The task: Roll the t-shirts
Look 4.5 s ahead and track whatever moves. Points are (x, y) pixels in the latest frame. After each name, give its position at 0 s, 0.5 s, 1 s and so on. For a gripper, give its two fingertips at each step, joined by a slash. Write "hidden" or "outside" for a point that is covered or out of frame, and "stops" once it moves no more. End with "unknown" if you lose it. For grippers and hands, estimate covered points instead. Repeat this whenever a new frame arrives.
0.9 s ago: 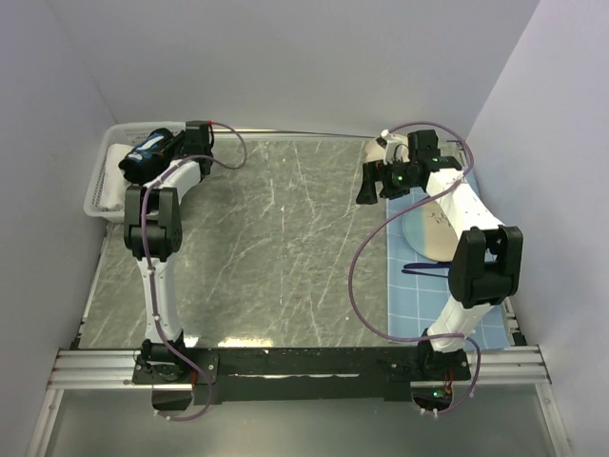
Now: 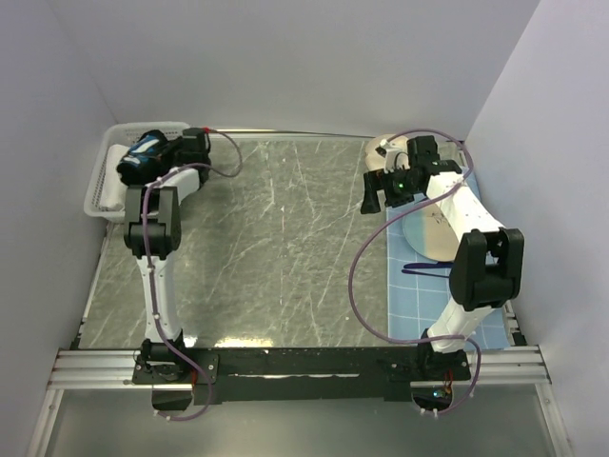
white plastic basket: (137, 170) (151, 169) (165, 168) (171, 168) (171, 168) (171, 168) (171, 169) (171, 168) (161, 166) (139, 164)
rolled black t-shirt with blue print: (146, 157) (157, 156) (169, 155) (175, 155) (176, 157) (176, 159) (177, 160) (177, 159) (166, 158) (144, 158)
rolled white t-shirt: (115, 177) (127, 175) (140, 172) (146, 173) (147, 175) (148, 178) (149, 179) (149, 175) (137, 169) (116, 166)
rolled navy t-shirt: hidden hidden (199, 172) (199, 172) (199, 172) (199, 172) (199, 172) (199, 172) (189, 172) (169, 171)
robot's left gripper: (147, 157)/(148, 159) (160, 158)/(169, 166) (173, 159)/(194, 169) (181, 159)/(207, 169) (154, 129)/(181, 130) (162, 169)/(162, 169) (184, 181)/(184, 181) (195, 139)/(195, 139) (232, 177)/(232, 177) (196, 169)/(222, 170)
robot's right gripper: (362, 211)/(384, 204) (363, 215)/(385, 208) (363, 214)/(386, 207) (359, 213)/(382, 205) (355, 212)/(378, 203) (314, 204)/(334, 191) (316, 206)/(336, 193) (329, 199)/(353, 187) (339, 203)/(365, 192) (342, 201)/(369, 192)

